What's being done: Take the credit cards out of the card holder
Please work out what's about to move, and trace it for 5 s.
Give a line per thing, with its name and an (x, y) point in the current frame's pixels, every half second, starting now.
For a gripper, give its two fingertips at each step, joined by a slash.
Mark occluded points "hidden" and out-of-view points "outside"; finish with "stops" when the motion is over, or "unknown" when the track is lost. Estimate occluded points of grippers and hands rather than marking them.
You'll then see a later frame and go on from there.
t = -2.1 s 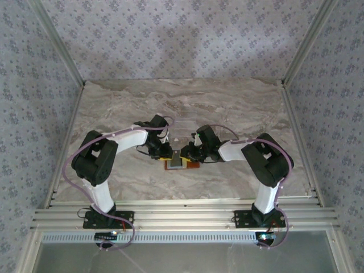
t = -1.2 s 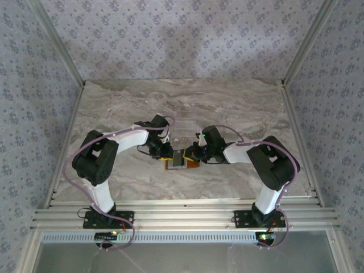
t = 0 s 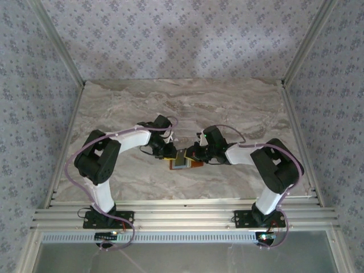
black credit card: (181, 158) (189, 158) (195, 149) (192, 141) (189, 133) (187, 127) stops
robot's left gripper: (170, 159)/(174, 159) (170, 159)/(174, 159) (166, 160)/(170, 160) (166, 156)/(170, 157) (165, 155)/(170, 155) (157, 154)/(163, 154) stops
robot's right gripper: (185, 155)/(185, 156) (193, 156)/(193, 156) (197, 147)/(197, 147) (197, 132)/(197, 132) (192, 129)/(193, 129) (186, 124)/(186, 123) (187, 130)/(187, 130) (186, 131)/(186, 127) (187, 122)/(187, 118) (185, 118)/(186, 113) (183, 128)/(184, 122)

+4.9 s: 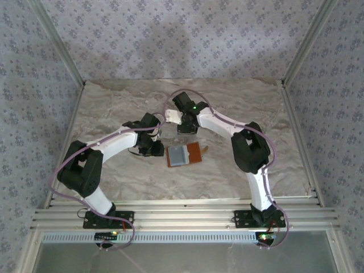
brown leather card holder: (184, 155) (184, 155) (184, 155) (184, 155) (184, 155) (184, 155) (184, 155) (184, 155) (183, 156) (182, 160) (180, 164)
black credit card: hidden hidden hidden hidden hidden hidden hidden hidden (177, 155) (176, 159) (174, 163)
robot's left gripper: (156, 155)/(161, 155) (155, 155)/(161, 155) (155, 155)/(161, 155) (156, 155)/(161, 155) (161, 153)/(166, 153) (165, 153)/(170, 153) (158, 150)/(163, 150) (150, 154)/(155, 153) (150, 153)/(155, 152) (152, 154)/(157, 153) (161, 157)/(165, 157)
robot's right gripper: (183, 126)/(184, 120) (182, 129)/(184, 123) (182, 124)/(183, 118) (181, 125)/(183, 119) (182, 121)/(188, 118) (191, 161)/(196, 160) (177, 150)/(185, 149) (171, 152)/(179, 151) (173, 153)/(177, 153) (172, 156)/(172, 156) (176, 160)/(178, 160)

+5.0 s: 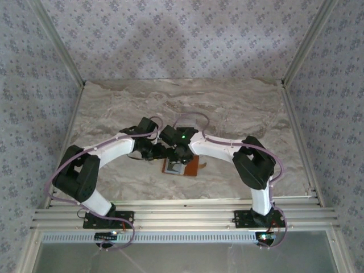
robot's left gripper: (161, 158)/(165, 157) (160, 158)/(165, 157) (160, 158)/(165, 157) (163, 159)/(168, 158) (166, 160)/(170, 159) (165, 160)/(169, 160) (165, 160)/(169, 160) (165, 160)/(168, 160) (164, 161)/(167, 160) (169, 160)/(172, 160) (169, 162)/(172, 161)
robot's right gripper: (176, 160)/(178, 160) (187, 163)/(193, 162) (197, 169)/(205, 168) (195, 168)/(200, 168) (190, 162)/(196, 162) (178, 158)/(180, 158) (176, 158)/(180, 159) (177, 158)/(182, 159) stops

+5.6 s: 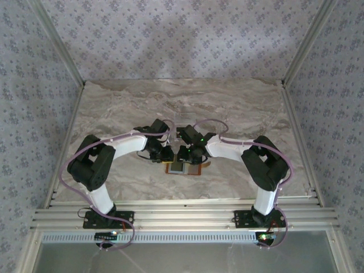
brown leather card holder: (184, 164) (180, 163) (177, 163) stops
black credit card: (177, 163) (173, 162) (171, 162) stops
robot's left gripper: (168, 161)/(171, 161) (164, 161)/(167, 160) (162, 161)/(165, 160) stops
robot's right gripper: (180, 160)/(186, 161) (177, 159)/(182, 160) (174, 159)/(178, 160) stops

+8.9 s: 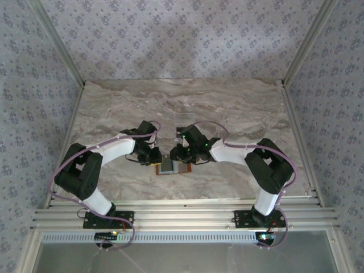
black credit card: (167, 163) (167, 163) (168, 163) (168, 163) (168, 163) (168, 163) (168, 163) (167, 162) (171, 162) (181, 160) (189, 150)
robot's right gripper: (171, 158)/(175, 159) (169, 160)/(174, 161) (168, 160)/(173, 162) (170, 161)/(176, 162) (170, 159)/(175, 160) (171, 160)/(175, 161) (173, 161)/(175, 162) (171, 160)/(173, 161) (176, 160)/(176, 160) (184, 158)/(184, 158) (191, 147)/(191, 147)

